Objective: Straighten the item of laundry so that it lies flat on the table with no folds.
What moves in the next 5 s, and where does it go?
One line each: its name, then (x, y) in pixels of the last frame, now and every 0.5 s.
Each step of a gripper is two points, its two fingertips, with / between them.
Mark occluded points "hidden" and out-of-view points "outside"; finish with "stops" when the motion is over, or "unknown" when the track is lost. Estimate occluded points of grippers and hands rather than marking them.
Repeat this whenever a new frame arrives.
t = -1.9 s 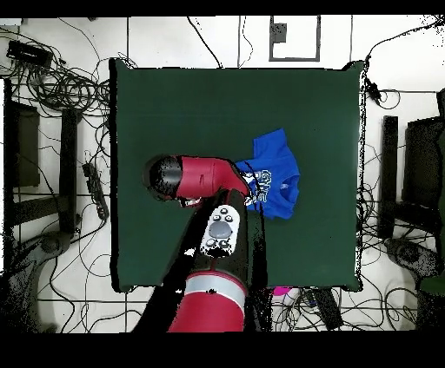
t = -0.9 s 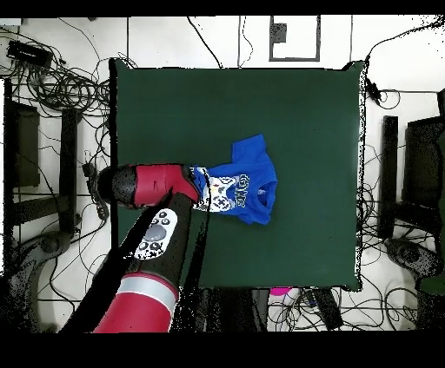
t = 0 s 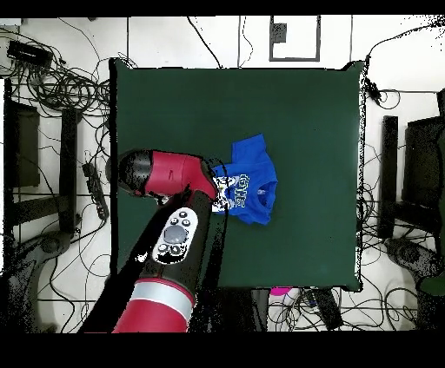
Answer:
gripper: (178, 185)/(180, 198) (196, 165)/(197, 181) (225, 150)/(226, 165) (234, 152)/(236, 166) (240, 159)/(243, 172) (250, 155)/(253, 167) (273, 146)/(275, 159) (279, 143)/(281, 155) (277, 141)/(281, 153) (295, 134)/(301, 145) (301, 130)/(307, 141)

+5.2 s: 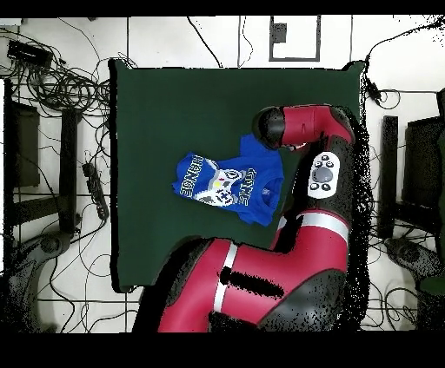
blue printed T-shirt: (235, 181) (235, 181) (235, 181) (235, 181) (235, 181) (235, 181) (235, 181) (236, 180) (237, 179) (248, 172) (269, 155)
gripper: (300, 130)/(306, 142) (301, 132)/(306, 144) (293, 127)/(298, 140) (276, 126)/(282, 139) (259, 125)/(264, 138) (249, 131)/(255, 144) (250, 147)/(255, 158) (256, 153)/(261, 164) (257, 151)/(263, 163) (268, 145)/(273, 157) (299, 127)/(305, 138)

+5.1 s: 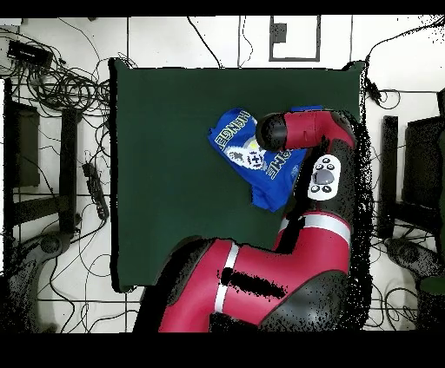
blue printed T-shirt: (271, 153) (279, 149) stops
gripper: (305, 123)/(311, 134) (313, 117)/(320, 128) (315, 117)/(321, 129) (312, 125)/(317, 137) (308, 130)/(313, 143) (298, 123)/(303, 137) (280, 141)/(285, 154) (274, 159)/(278, 171) (269, 166)/(274, 178) (262, 178)/(267, 189) (263, 179)/(267, 190)

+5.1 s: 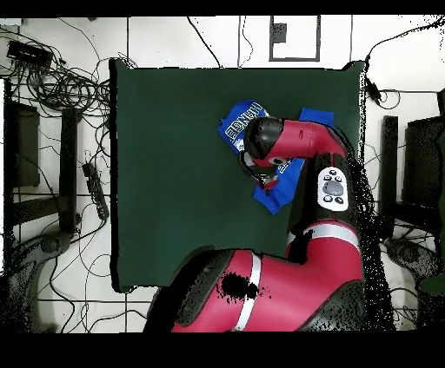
gripper: (263, 178)/(267, 189) (262, 191)/(267, 203) (262, 199)/(267, 212) (274, 152)/(280, 166) (265, 127)/(274, 138) (258, 142)/(267, 152) (266, 137)/(275, 145) (268, 135)/(278, 143) (273, 134)/(282, 144) (298, 120)/(306, 134) (292, 139)/(297, 153)

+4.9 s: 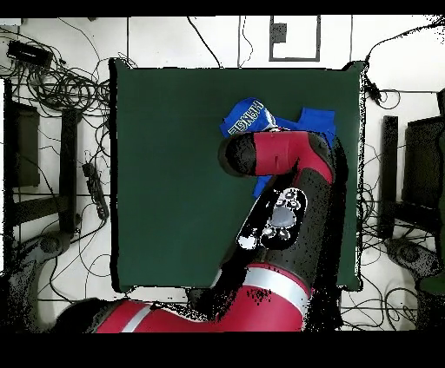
blue printed T-shirt: (280, 149) (280, 149) (280, 149) (280, 149) (280, 149) (280, 149) (280, 150) (280, 152) (280, 156) stops
gripper: (291, 140)/(296, 154) (271, 152)/(276, 165) (268, 166)/(273, 177) (267, 170)/(272, 182) (267, 170)/(272, 181) (266, 168)/(272, 179) (267, 169)/(273, 180) (268, 173)/(273, 185) (269, 190)/(275, 202) (276, 217)/(281, 229) (277, 222)/(282, 234)

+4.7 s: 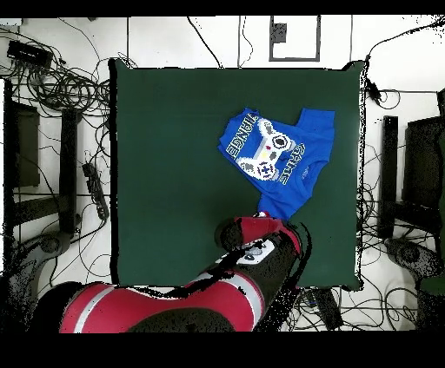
gripper: (277, 222)/(282, 234) (277, 222)/(282, 234) (280, 231)/(285, 243) (283, 249)/(288, 261) (294, 247)/(298, 259) (297, 232)/(301, 244) (295, 210)/(299, 222) (318, 193)/(323, 206) (320, 182)/(324, 195) (317, 173)/(322, 186) (297, 150)/(302, 163)

